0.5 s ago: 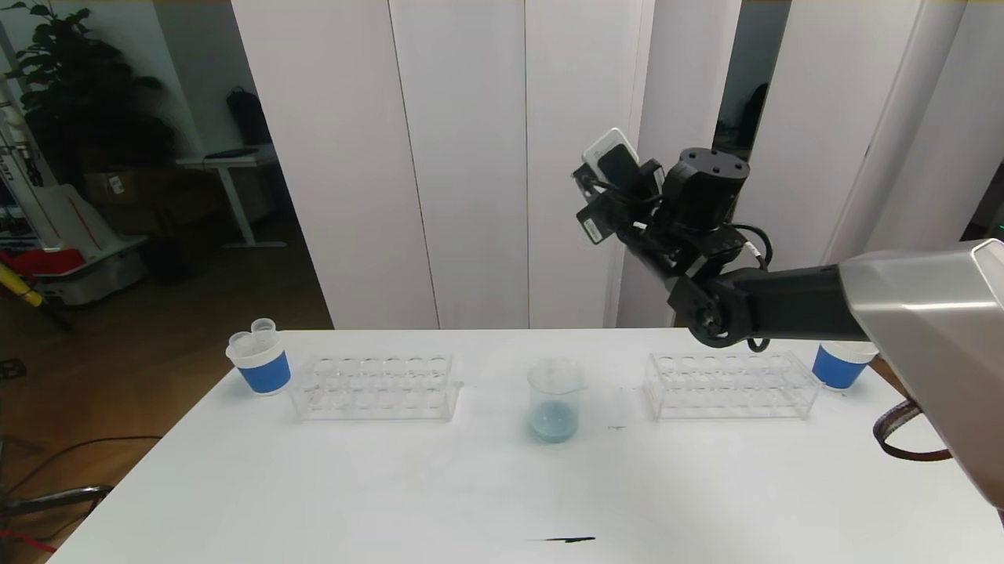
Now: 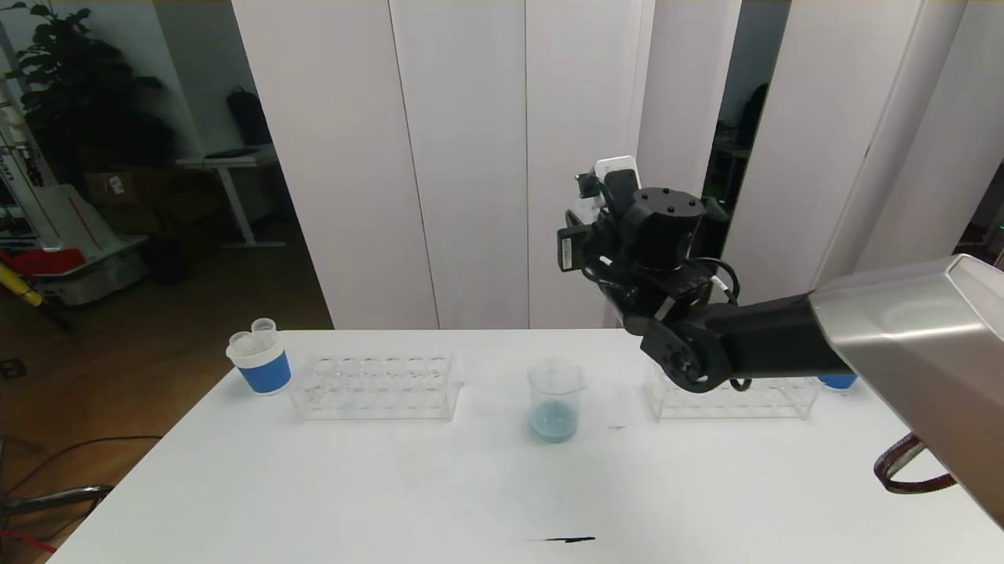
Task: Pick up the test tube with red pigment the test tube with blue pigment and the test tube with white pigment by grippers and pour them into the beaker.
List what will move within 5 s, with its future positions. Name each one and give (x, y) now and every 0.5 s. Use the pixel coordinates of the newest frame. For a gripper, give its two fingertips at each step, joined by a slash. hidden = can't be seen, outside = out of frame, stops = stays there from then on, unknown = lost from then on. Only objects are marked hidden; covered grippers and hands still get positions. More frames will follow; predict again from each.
clear plastic test tube: (582, 240) (614, 240) (646, 240) (767, 196) (888, 152) (929, 197) (888, 260) (866, 306) (861, 320) (855, 334) (852, 346)
black robot gripper: (569, 246)/(598, 246) (601, 244)/(630, 245) (632, 241)/(662, 244) (752, 194)/(784, 200) (872, 147)/(905, 155) (917, 189)/(946, 199) (879, 249)/(905, 260) (859, 289)/(885, 300) (856, 300)/(883, 312) (853, 311)/(881, 324) (859, 308)/(892, 321)

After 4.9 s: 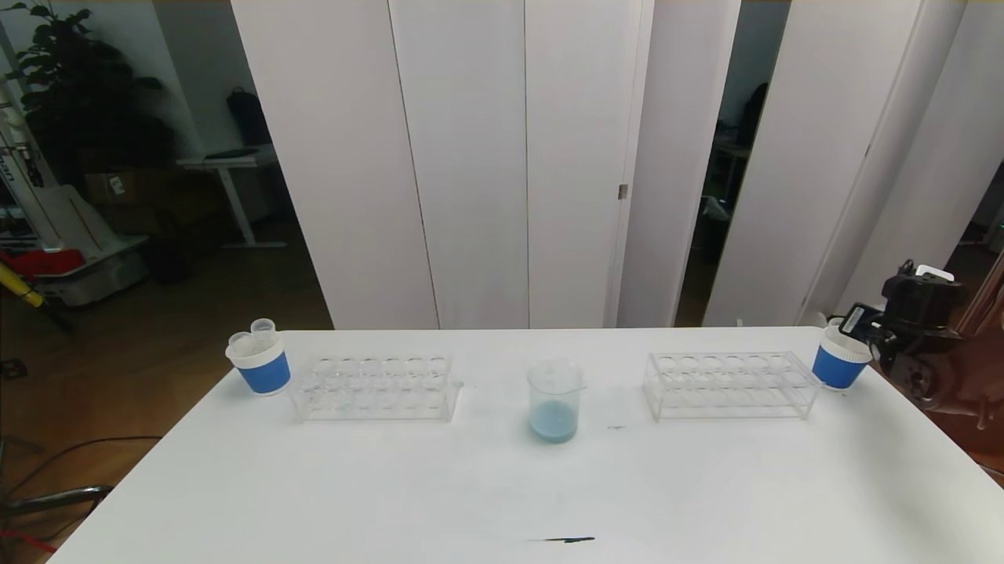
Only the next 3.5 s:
black robot gripper: (850, 320)/(880, 332) (882, 275)/(924, 292) (914, 231)/(969, 252) (940, 196)/(1002, 219) outside outside outside outside

